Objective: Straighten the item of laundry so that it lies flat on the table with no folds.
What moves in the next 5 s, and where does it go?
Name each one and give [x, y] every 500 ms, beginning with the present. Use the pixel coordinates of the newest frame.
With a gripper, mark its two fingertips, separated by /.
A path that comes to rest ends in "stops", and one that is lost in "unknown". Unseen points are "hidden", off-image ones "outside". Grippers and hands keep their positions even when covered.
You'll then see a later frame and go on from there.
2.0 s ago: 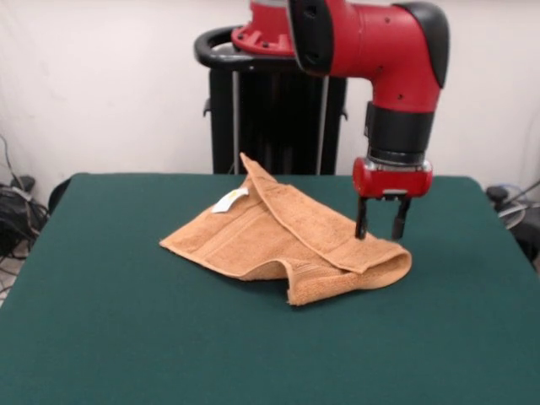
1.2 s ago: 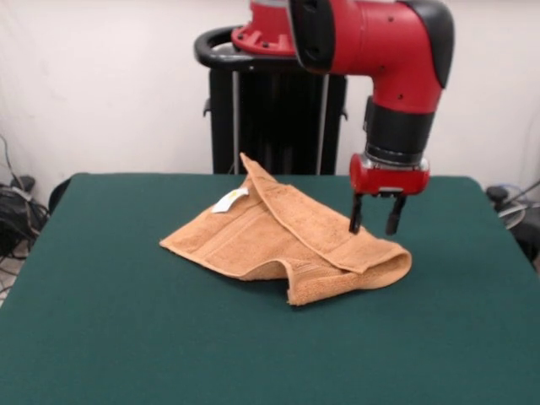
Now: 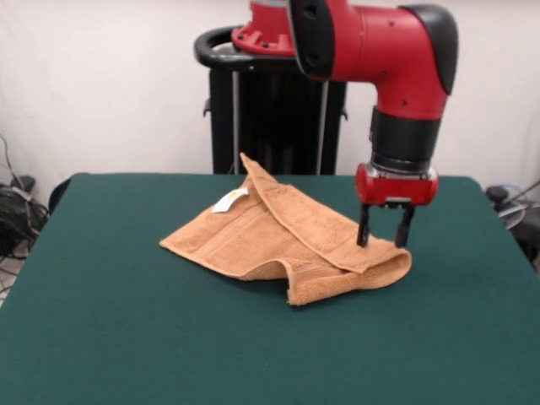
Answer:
gripper: [396, 244]/[370, 244] [409, 260]/[383, 261] [407, 263]/[381, 263] [388, 241]/[360, 239] [392, 249]/[365, 247] [388, 250]/[363, 248] [379, 251]/[353, 248] [372, 268]/[347, 266] [367, 272]/[352, 270] [366, 264]/[366, 264] [379, 210]/[379, 210]

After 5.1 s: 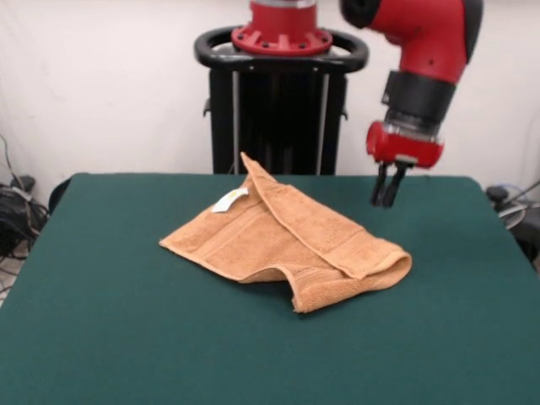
gripper: [381, 206]/[381, 206] [365, 206]/[365, 206] [336, 224]/[312, 219] [369, 227]/[344, 224] [407, 262]/[380, 261] [407, 263]/[380, 262] [402, 257]/[374, 256] [417, 272]/[388, 271] [402, 260]/[377, 258] [388, 233]/[363, 229] [368, 243]/[344, 238]

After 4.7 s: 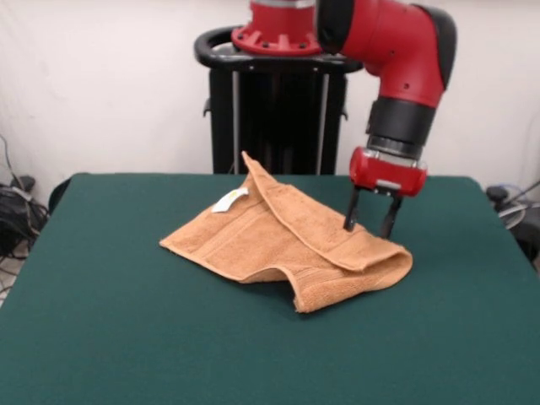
gripper: [378, 235]/[354, 230] [355, 251]/[332, 246] [364, 237]/[339, 232] [379, 222]/[351, 217] [405, 240]/[377, 236] [402, 252]/[375, 248] [413, 259]/[385, 252] [402, 238]/[376, 225] [368, 228]/[345, 214] [328, 231]/[307, 218] [340, 240]/[317, 232]

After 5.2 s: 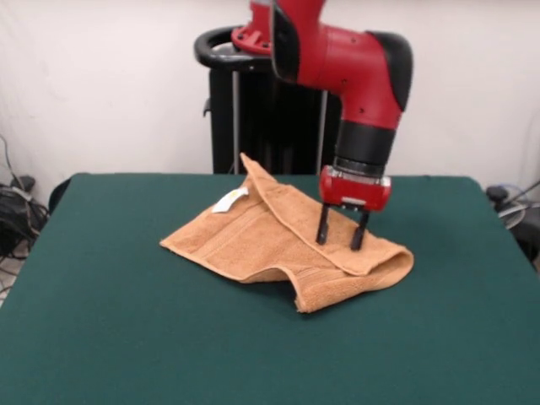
gripper: [352, 246]/[328, 243] [380, 250]/[355, 248] [399, 252]/[374, 251] [397, 257]/[386, 257] [393, 253]/[393, 253] [411, 233]/[404, 232] [407, 237]/[381, 237] [419, 267]/[393, 266] [403, 273]/[380, 273] [365, 242]/[341, 239] [367, 244]/[344, 242]

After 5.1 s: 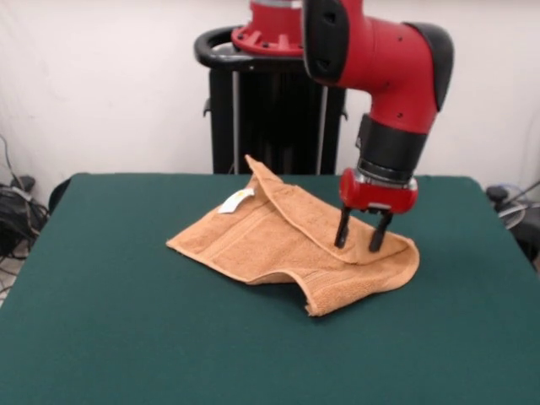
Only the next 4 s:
orange towel: [294, 240] [295, 240] [297, 238] [304, 231] [311, 222] [304, 225] [300, 223] [301, 221] [302, 219]
gripper: [369, 249]/[346, 247] [377, 260]/[353, 258] [375, 254]/[375, 254] [385, 200]/[385, 200] [388, 185]/[388, 185] [335, 176]/[335, 176] [325, 165]/[325, 165] [330, 159]/[330, 159] [336, 154]/[336, 154]

